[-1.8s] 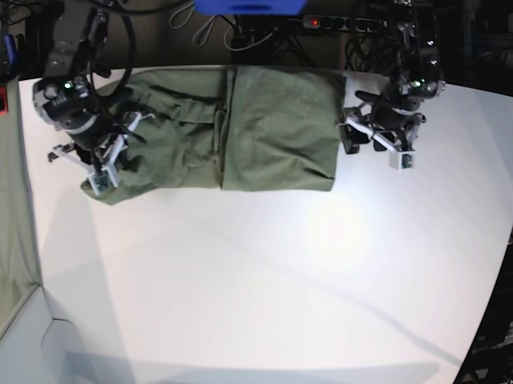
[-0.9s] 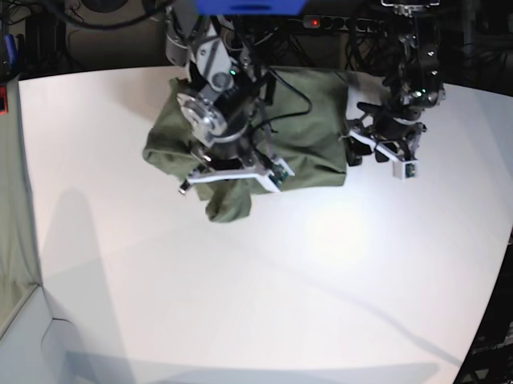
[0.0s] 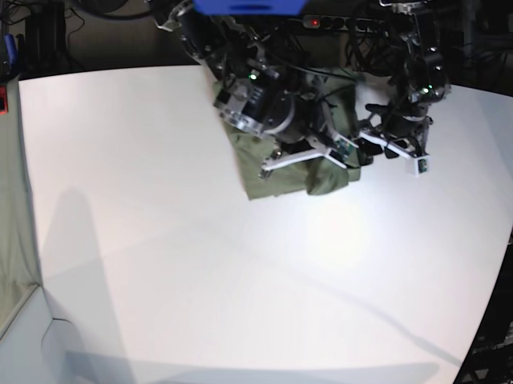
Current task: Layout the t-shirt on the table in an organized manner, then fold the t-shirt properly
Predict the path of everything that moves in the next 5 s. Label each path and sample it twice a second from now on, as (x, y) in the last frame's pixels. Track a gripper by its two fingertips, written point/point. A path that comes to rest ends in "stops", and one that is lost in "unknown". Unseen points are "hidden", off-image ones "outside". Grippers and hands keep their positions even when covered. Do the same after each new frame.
robot's left gripper: (385, 157)/(362, 163) (387, 153)/(363, 158) (391, 159)/(366, 164) (393, 161)/(368, 165) (393, 163)/(368, 168) (411, 163)/(387, 170) (457, 148)/(438, 160) (460, 124)/(442, 136) (439, 146)/(418, 155) (389, 145)/(363, 152) (375, 162)/(352, 168)
robot's right gripper: (326, 143)/(323, 148) (350, 138)/(334, 162) (308, 170)/(286, 192) (236, 174)/(213, 192) (254, 129)/(236, 150) (285, 107)/(270, 132) (328, 81)/(316, 108) (337, 62)/(330, 91) (336, 65)/(328, 93) (332, 65)/(325, 94) (328, 65)/(321, 94)

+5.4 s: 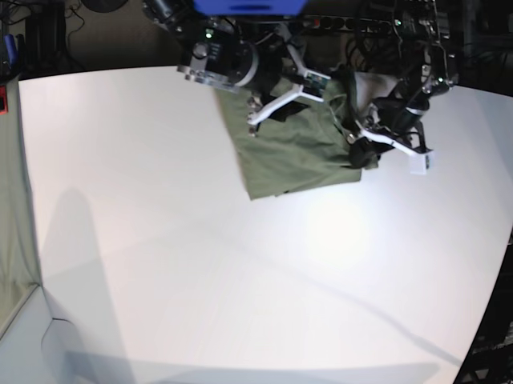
green t-shirt: (293, 130) (296, 138) (297, 141) (299, 144) (300, 146) (299, 146) (299, 146) (300, 144) (301, 143) stops
robot's left gripper: (360, 167)/(352, 169) (341, 209)/(338, 210) (334, 231)/(332, 231) (347, 218)/(340, 218) (405, 173)/(375, 178) (375, 137)/(345, 142) (345, 135)/(342, 135) (343, 117)/(341, 117) (341, 114)/(338, 114) (351, 109)/(327, 113) (364, 95)/(338, 97)
robot's right gripper: (316, 77)/(307, 105) (317, 78)/(307, 106) (316, 79)/(307, 106) (302, 89)/(291, 116) (303, 89)/(292, 115) (303, 92)/(292, 119) (303, 92)/(292, 119) (303, 93)/(292, 120) (297, 103)/(286, 130) (258, 147)/(235, 178) (252, 142)/(227, 171)

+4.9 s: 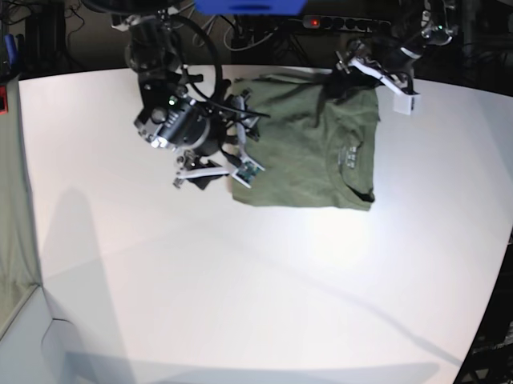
green t-shirt: (304, 142) (304, 141) (305, 141) (304, 141) (299, 142) (286, 145) (264, 152) (239, 159) (220, 156) (221, 157) (225, 162)
robot's left gripper: (359, 93)/(332, 95) (400, 145)/(376, 149) (391, 166)/(364, 169) (373, 154)/(348, 158) (353, 159)/(327, 161) (320, 164)/(313, 164) (295, 183)/(292, 181) (236, 192)/(235, 187) (209, 190)/(209, 185) (210, 206)/(211, 182) (222, 234)/(222, 200)
robot's right gripper: (253, 141)/(228, 171) (225, 152)/(197, 177) (212, 154)/(183, 178) (213, 151)/(184, 175) (213, 151)/(185, 174) (213, 151)/(184, 175) (154, 159)/(121, 173) (115, 153)/(83, 160) (95, 143)/(63, 146) stops

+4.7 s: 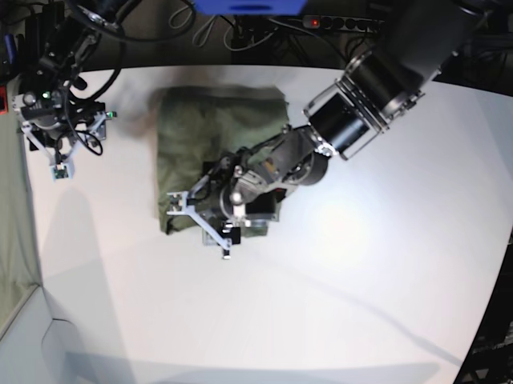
green t-shirt: (221, 158) (228, 164) stops
robot's left gripper: (212, 217)/(213, 184) (219, 247)/(218, 212) (266, 290)/(252, 257) (407, 242)/(380, 222) (464, 160)/(448, 153) (429, 74)/(429, 74) (398, 30)/(398, 30) (364, 15)/(364, 15) (359, 23)/(359, 23) (366, 35)/(366, 35) (355, 31)/(355, 30)
robot's right gripper: (97, 143)/(65, 146) (102, 144)/(69, 147) (113, 150)/(80, 155) (147, 153)/(114, 160) (176, 139)/(144, 150) (108, 111)/(104, 112) (71, 53)/(71, 53) (128, 4)/(128, 4) outside outside (143, 11)/(143, 11)

